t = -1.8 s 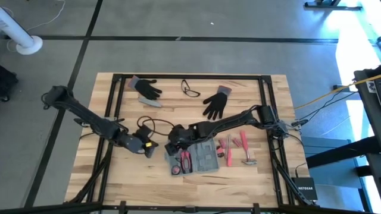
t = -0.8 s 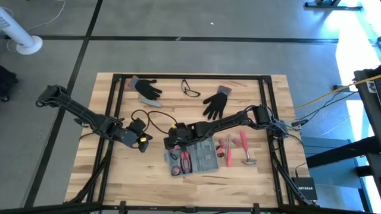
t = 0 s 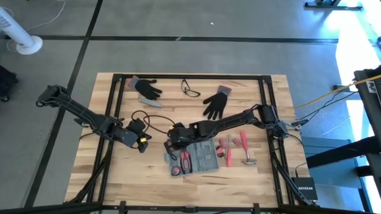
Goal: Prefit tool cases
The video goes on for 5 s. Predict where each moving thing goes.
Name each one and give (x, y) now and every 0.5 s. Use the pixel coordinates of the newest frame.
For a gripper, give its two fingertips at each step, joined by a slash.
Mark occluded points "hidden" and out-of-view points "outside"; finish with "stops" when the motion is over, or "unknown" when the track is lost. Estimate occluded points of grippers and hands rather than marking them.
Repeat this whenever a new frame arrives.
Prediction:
robot's left gripper: (152, 137)/(152, 137) (151, 137)/(151, 137) (152, 137)/(152, 137) (152, 137)/(152, 137) (156, 140)/(156, 140) (160, 148)/(160, 148) (163, 151)/(163, 151) stops
robot's right gripper: (172, 145)/(173, 145) (172, 149)/(172, 149) (173, 139)/(173, 139) (183, 143)/(183, 143) (181, 145)/(181, 145) (181, 146)/(181, 146) (178, 146)/(178, 146) (176, 144)/(176, 144) (177, 140)/(177, 140) (174, 142)/(174, 142) (173, 143)/(173, 143)

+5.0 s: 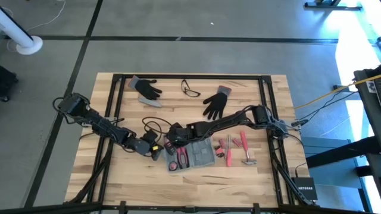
pink-handled screwdriver: (229, 151) (229, 151) (229, 151) (229, 151) (229, 151) (229, 151) (229, 151) (229, 151) (236, 150) stops
robot's right gripper: (173, 143)/(173, 143) (170, 137)/(170, 137) (170, 140)/(170, 140) (168, 141)/(168, 141) (180, 120)/(180, 120) (222, 143)/(222, 143) (232, 147)/(238, 146) (227, 153)/(236, 151) (233, 153)/(241, 151) (231, 153)/(238, 152) (236, 151)/(237, 150)

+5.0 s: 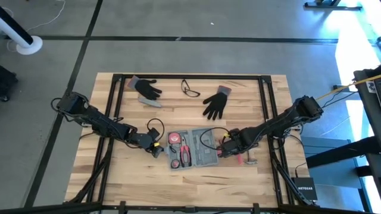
pink-handled screwdriver: (237, 149) (216, 146) stops
thin silver precision screwdriver: hidden hidden (229, 149) (229, 149) (230, 149) (230, 149) (230, 149) hidden hidden (198, 152) (184, 160)
robot's right gripper: (236, 151)/(237, 150) (215, 146)/(216, 146) (212, 150)/(213, 149) (214, 151)/(216, 151) (213, 153)/(220, 152) (230, 142)/(236, 139) (231, 148)/(237, 146) (229, 149)/(235, 147) (237, 145)/(237, 144) (204, 153)/(205, 153) (203, 157)/(203, 157)

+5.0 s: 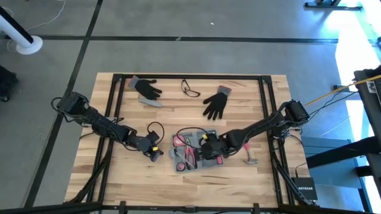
gray tool case: (197, 151) (197, 151) (197, 151) (197, 151) (201, 150) (201, 150) (201, 150) (200, 150) (199, 150) (195, 151) (189, 152)
pink tape measure: (179, 141) (179, 141) (179, 141) (179, 141) (182, 141) (182, 141) (182, 141) (181, 142) (180, 142) (177, 142) (170, 142)
pink pliers: (190, 155) (190, 155) (190, 155) (190, 155) (194, 154) (194, 154) (194, 154) (193, 154) (192, 155) (189, 155) (181, 156)
black and pink tape roll: (181, 166) (181, 166) (181, 166) (181, 166) (186, 167) (186, 167) (186, 166) (185, 167) (185, 168) (181, 168) (173, 168)
pink-handled screwdriver: (217, 149) (217, 149) (217, 149) (217, 149) (220, 146) (220, 146) (220, 146) (219, 146) (218, 146) (215, 147) (209, 148)
thin silver precision screwdriver: (184, 160) (183, 160) (182, 160) (182, 160) (188, 162) (188, 162) (188, 162) (187, 160) (183, 153) (178, 149) (174, 146)
robot's left gripper: (162, 155)/(162, 155) (159, 157)/(159, 158) (163, 153)/(162, 158) (176, 153)/(173, 158) (181, 154)/(178, 159) (185, 152)/(182, 157) (184, 155)/(181, 160) (183, 157)/(182, 158) (175, 151)/(175, 152) (168, 149)/(168, 150) (161, 151)/(162, 152)
robot's right gripper: (203, 157)/(203, 157) (205, 153)/(206, 153) (208, 156)/(211, 154) (207, 155)/(211, 152) (208, 153)/(212, 151) (209, 153)/(212, 150) (209, 153)/(213, 150) (208, 151)/(212, 149) (228, 145)/(230, 144) (226, 148)/(226, 148) (212, 151)/(212, 151)

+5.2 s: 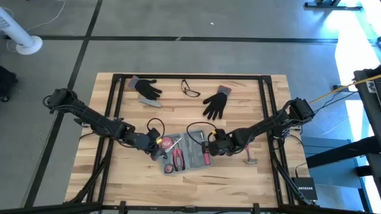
gray tool case: (185, 152) (185, 152) (182, 152) (174, 152) stops
pink tape measure: (166, 143) (166, 143) (163, 143) (156, 141) stops
pink pliers: (177, 156) (177, 156) (174, 156) (167, 155) stops
black and pink tape roll: (168, 168) (168, 168) (166, 168) (157, 167) (156, 168) (156, 168) hidden (156, 168) stops
pink-handled screwdriver: (205, 149) (205, 149) (202, 149) (195, 150) (192, 148) stops
thin silver precision screwdriver: (173, 145) (172, 142) (169, 141) (167, 139) (170, 142) (177, 146) stops
robot's left gripper: (165, 153)/(165, 154) (168, 149)/(169, 149) (165, 142)/(166, 142) (165, 148)/(165, 148) (172, 151)/(172, 150) (177, 155)/(177, 154) (178, 155)/(178, 155) (157, 145)/(157, 145) (149, 142)/(152, 144) (146, 145)/(149, 147) (147, 146)/(150, 148)
robot's right gripper: (210, 149)/(210, 149) (214, 147)/(214, 147) (209, 157)/(209, 157) (200, 153)/(200, 153) (197, 142)/(197, 142) (209, 137)/(209, 137) (209, 137)/(209, 137) (195, 140)/(196, 140) (190, 144)/(193, 137) stops

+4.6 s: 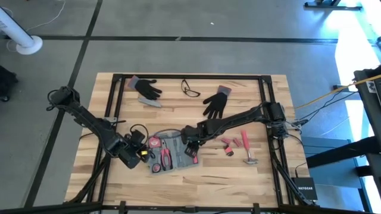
robot's left gripper: (147, 146)/(150, 149) (147, 146)/(150, 148) (141, 147)/(143, 149) (142, 151)/(145, 153) (142, 152)/(144, 155) (142, 152)/(144, 155) (142, 152)/(144, 155) (142, 152)/(144, 154) (142, 152)/(144, 154) (142, 149)/(145, 151) (144, 147)/(147, 149)
robot's right gripper: (191, 146)/(194, 141) (193, 141)/(194, 139) (188, 142)/(188, 141) (178, 156)/(179, 156) (177, 158)/(178, 158) (176, 157)/(179, 157) (179, 153)/(185, 153) (176, 154)/(176, 154) (176, 147)/(176, 147) (216, 144)/(216, 144) (229, 142)/(229, 142)

